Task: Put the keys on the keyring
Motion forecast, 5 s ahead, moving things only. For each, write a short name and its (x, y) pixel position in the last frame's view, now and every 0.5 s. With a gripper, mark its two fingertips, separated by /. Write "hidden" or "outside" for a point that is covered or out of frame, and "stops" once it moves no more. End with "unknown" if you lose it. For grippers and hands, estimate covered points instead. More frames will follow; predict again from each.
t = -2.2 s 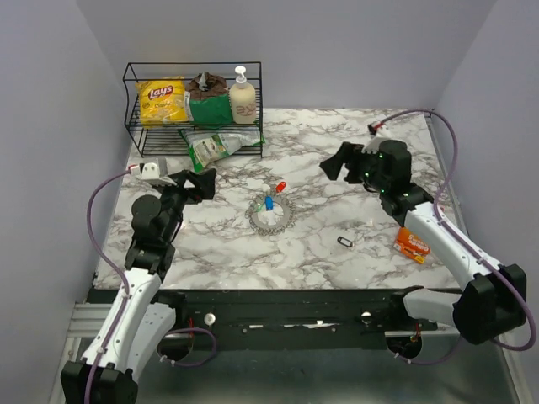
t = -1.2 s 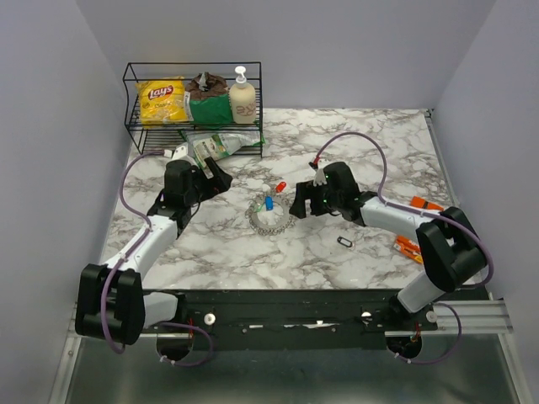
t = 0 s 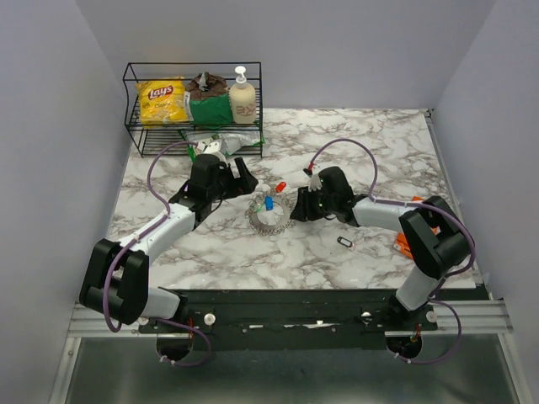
robot's left gripper: (235, 184)/(257, 181) (235, 185)/(257, 182) (235, 186)/(257, 183) (237, 175)/(260, 172) (233, 196)/(256, 193) (236, 211)/(258, 208) (241, 207)/(263, 205) (243, 205)/(265, 204) (245, 209)/(262, 208) (247, 210)/(260, 210) (245, 215)/(257, 215)
robot's right gripper: (291, 216)/(298, 214) (292, 219)/(295, 218) (291, 219)/(291, 219) (294, 220)/(297, 220) (298, 227)/(319, 223) (285, 207)/(307, 203) (288, 195)/(309, 193) (281, 193)/(300, 191) (281, 194)/(300, 192) (282, 198)/(301, 195) (282, 200)/(301, 196)

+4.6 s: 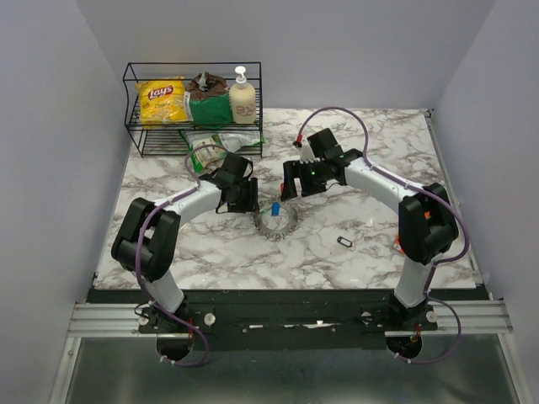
robot's left gripper: (246, 211)/(259, 210) (245, 215)/(257, 215) (244, 206)/(259, 206) (233, 198)/(249, 194) (243, 188)/(258, 187) (252, 189)/(267, 191) (259, 190)/(272, 193) (264, 192)/(274, 194) (266, 194)/(272, 196) stops
robot's right gripper: (282, 199)/(301, 196) (281, 196)/(299, 192) (280, 191)/(293, 189) (270, 194)/(281, 191) (268, 197)/(277, 194) (291, 201)/(301, 201) (299, 193)/(308, 193) (301, 193)/(310, 193) (301, 193)/(311, 194) stops

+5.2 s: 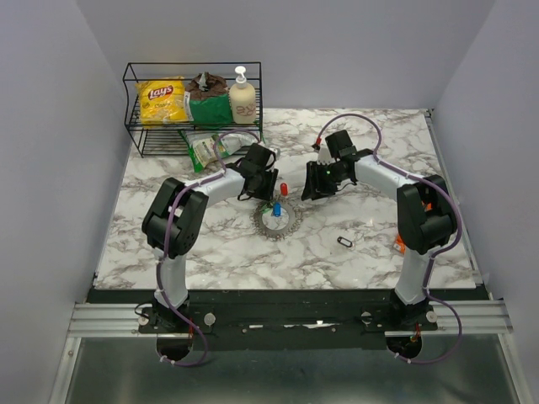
metal keyring disc with tagged keys: (275, 218) (275, 218) (275, 218) (275, 218) (275, 218) (275, 218) (275, 218) (275, 218) (275, 216) (277, 208) (280, 202)
robot's left gripper: (263, 195)/(272, 198) (264, 190)/(274, 193) (260, 188)/(267, 189) (263, 189)/(269, 189) (264, 190)/(269, 191) (264, 195)/(269, 195) (267, 194)/(267, 194) (267, 195)/(267, 195) (267, 192)/(267, 192) (276, 181)/(276, 181) (277, 189)/(277, 189)
robot's right gripper: (303, 198)/(312, 199) (302, 199)/(312, 199) (302, 198)/(311, 198) (302, 198)/(311, 199) (302, 199)/(311, 200) (302, 200)/(311, 200) (302, 200)/(311, 200) (301, 200)/(310, 200) (301, 198)/(311, 199) (298, 183)/(316, 182) (298, 183)/(315, 178)

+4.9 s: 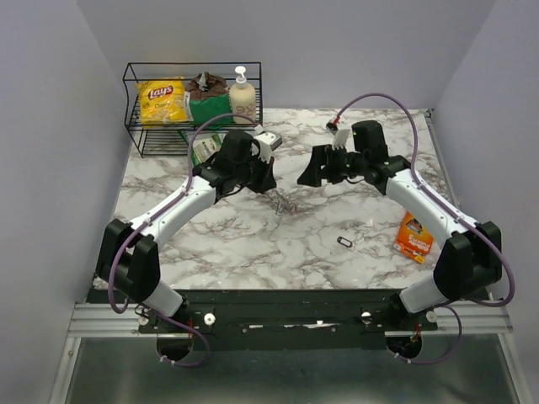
metal keyring disc with tagged keys: (280, 200) (282, 209) (282, 217) (281, 219) (282, 220) (284, 221) (288, 221) stops
robot's left gripper: (276, 185)/(276, 185) (280, 203)/(280, 203) (285, 200)/(285, 200) (286, 203)/(286, 203) (287, 203)/(287, 203) stops
robot's right gripper: (299, 180)/(317, 176) (297, 186)/(311, 179) (295, 188)/(307, 180) (294, 194)/(304, 186) (293, 196)/(299, 187) (293, 197)/(296, 192) (292, 203)/(294, 199) (291, 206)/(293, 203) (291, 205)/(291, 204) stops

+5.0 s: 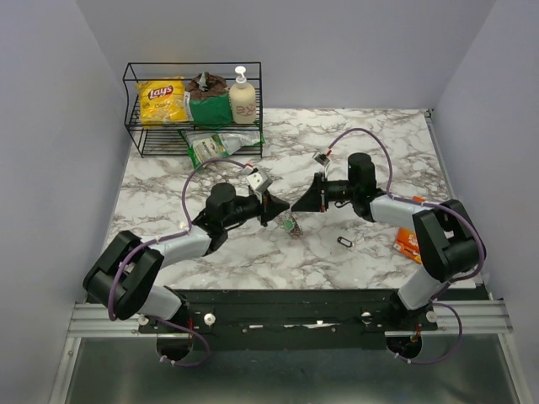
metal keyring disc with tagged keys: (291, 222) (292, 225) (295, 227) (293, 230) (287, 232) (283, 235) (284, 236) (286, 236) (288, 237) (287, 236) (290, 230)
robot's left gripper: (290, 205)/(290, 205) (291, 195)/(296, 204) (287, 200)/(290, 212) (283, 210)/(285, 220) (282, 213)/(284, 224) (283, 212)/(284, 222) (285, 216)/(285, 220) (288, 215)/(288, 219) (289, 221)/(290, 222) (290, 218)/(290, 218) (291, 215)/(291, 215)
robot's right gripper: (291, 209)/(291, 209) (293, 206)/(293, 206) (293, 207)/(293, 207) (289, 216)/(289, 216) (290, 215)/(290, 215) (288, 221)/(288, 221) (288, 222)/(288, 222) (289, 221)/(289, 221) (289, 221)/(289, 221) (289, 217)/(290, 216) (288, 206)/(292, 195)

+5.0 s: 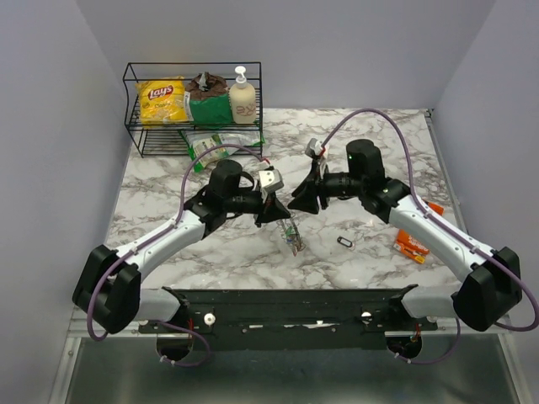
metal keyring disc with tagged keys: (290, 231) (291, 221) (285, 221) (281, 223) (280, 226) (279, 227) (280, 228) (280, 228) (279, 230) (277, 229) (288, 247)
robot's left gripper: (291, 215)/(291, 215) (290, 208)/(290, 208) (284, 210)/(284, 210) (278, 214)/(278, 214) (277, 216)/(277, 216) (278, 217)/(278, 217) (278, 218)/(278, 218) (278, 219)/(278, 219) (278, 220)/(278, 220) (278, 220)/(278, 220) (281, 193)/(285, 217)
robot's right gripper: (288, 206)/(291, 195) (289, 204)/(293, 191) (295, 210)/(296, 195) (296, 215)/(296, 199) (295, 217)/(295, 201) (293, 218)/(293, 204) (290, 221)/(289, 213) (288, 224)/(287, 217) (285, 228)/(284, 224) stops

